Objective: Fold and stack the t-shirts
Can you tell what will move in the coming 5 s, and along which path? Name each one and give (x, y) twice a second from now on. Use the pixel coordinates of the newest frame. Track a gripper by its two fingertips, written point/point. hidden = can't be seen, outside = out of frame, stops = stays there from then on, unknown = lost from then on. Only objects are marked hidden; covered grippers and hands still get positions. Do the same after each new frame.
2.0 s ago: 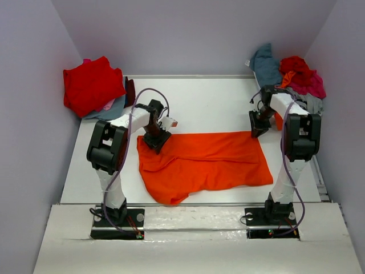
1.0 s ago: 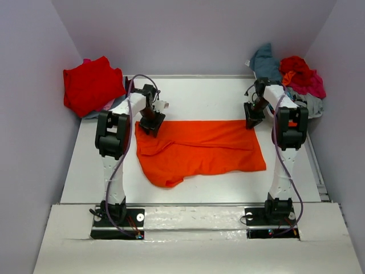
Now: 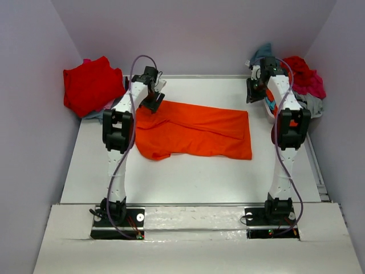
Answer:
orange t-shirt: (189, 131) (189, 131) (189, 131) (190, 129) (192, 123) stops
robot's left gripper: (142, 107)/(153, 113) (138, 117)/(150, 124) (142, 121)/(153, 127) (143, 121)/(154, 127) (144, 118)/(155, 124) (145, 118)/(156, 124) (139, 118)/(152, 125) (138, 146)/(149, 153) (140, 146)/(151, 152) stops
robot's right gripper: (247, 102)/(250, 102) (241, 121)/(244, 121) (238, 132)/(241, 131) (237, 132)/(240, 132) (240, 118)/(244, 118) (241, 112)/(246, 112) (245, 112)/(250, 112) (247, 134)/(253, 134) (252, 138)/(258, 138) (257, 135)/(263, 135) (254, 136)/(259, 136)

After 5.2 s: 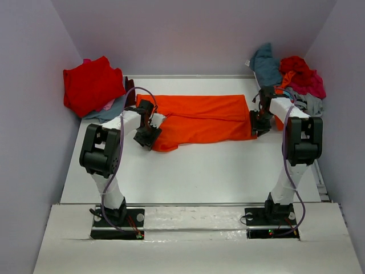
orange t-shirt: (192, 120) (193, 120) (194, 119) (194, 119) (194, 119) (194, 119) (194, 119) (193, 115) (193, 112) stops
robot's left gripper: (144, 145)/(151, 149) (148, 147)/(148, 147) (148, 142)/(148, 142) (148, 134)/(148, 134) (148, 134)/(148, 134) (148, 134)/(148, 134) (147, 135)/(147, 135) (146, 126)/(146, 126) (144, 116)/(144, 116) (144, 113)/(144, 113) (137, 112)/(148, 116)
robot's right gripper: (252, 136)/(258, 136) (254, 134)/(255, 134) (255, 129)/(255, 129) (254, 130)/(257, 130) (254, 136)/(258, 136) (253, 138)/(257, 138) (255, 135)/(255, 135) (255, 118)/(255, 118) (253, 111)/(253, 111) (252, 109)/(252, 109) (245, 109)/(253, 109)

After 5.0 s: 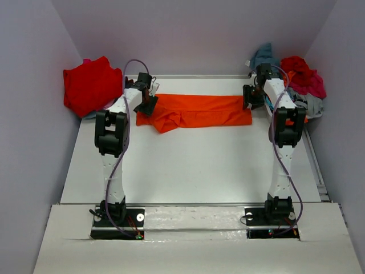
robot's left gripper: (137, 112)/(148, 116) (138, 108)/(149, 112) (153, 128)/(162, 134) (155, 130)/(163, 136) (155, 129)/(163, 135) (155, 125)/(162, 131) (158, 128)/(159, 128) (155, 118)/(155, 118) (152, 101)/(152, 101) (151, 101)/(151, 101) (141, 99)/(149, 101)
robot's right gripper: (245, 109)/(253, 109) (248, 109)/(257, 109) (243, 118)/(249, 117) (237, 122)/(242, 122) (237, 123)/(242, 122) (237, 126)/(242, 125) (237, 127)/(242, 127) (237, 128)/(242, 128) (238, 130)/(242, 129) (239, 127)/(244, 127) (240, 126)/(244, 126)

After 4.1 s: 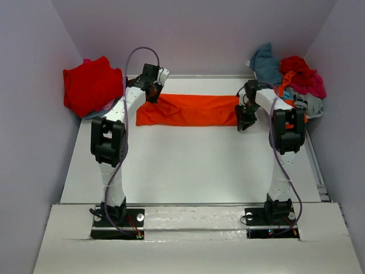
orange t-shirt: (193, 110) (192, 110) (191, 109) (190, 109) (189, 109) (189, 110) (187, 118) (184, 128) stops
robot's left gripper: (152, 99)/(152, 99) (150, 101)/(150, 101) (139, 98)/(150, 102) (137, 103)/(151, 108) (133, 113)/(147, 118) (132, 116)/(146, 122) (129, 121)/(142, 128) (121, 133)/(134, 142) (126, 125)/(139, 134) (140, 127)/(151, 137) (147, 119)/(158, 129)
robot's right gripper: (238, 130)/(243, 130) (240, 127)/(244, 126) (240, 126)/(244, 126) (239, 120)/(244, 120) (236, 119)/(240, 119) (235, 122)/(239, 121) (236, 129)/(240, 128) (242, 138)/(246, 138) (243, 133)/(247, 132) (240, 128)/(244, 127) (240, 129)/(244, 128)

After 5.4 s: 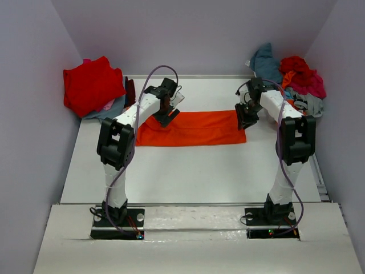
robot's left gripper: (151, 115)/(162, 126) (159, 118)/(170, 128) (160, 126)/(170, 134) (163, 129)/(169, 133) (165, 130)/(167, 132) (163, 129)/(163, 129) (162, 121)/(162, 121) (165, 122)/(165, 122) (169, 124)/(169, 124) (173, 125)/(173, 125) (175, 124)/(175, 124)

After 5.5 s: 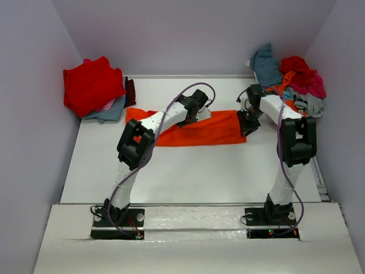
orange t-shirt: (184, 128) (184, 128) (184, 128) (184, 128) (184, 128) (184, 128) (184, 128) (184, 129) (184, 131) (185, 140) (185, 146)
robot's left gripper: (176, 122)/(176, 122) (174, 118)/(179, 131) (161, 107)/(170, 118) (147, 108)/(158, 118) (143, 121)/(154, 129) (148, 134)/(158, 139) (142, 129)/(152, 133) (138, 129)/(149, 132) (135, 138)/(146, 141) (134, 148)/(145, 151) (134, 142)/(144, 147)
robot's right gripper: (242, 136)/(245, 135) (242, 136)/(245, 135) (242, 135)/(245, 134) (236, 120)/(240, 120) (227, 121)/(231, 121) (227, 125)/(230, 124) (227, 127)/(230, 126) (226, 129)/(229, 129) (229, 132)/(232, 132) (235, 143)/(238, 143) (237, 140)/(241, 139)

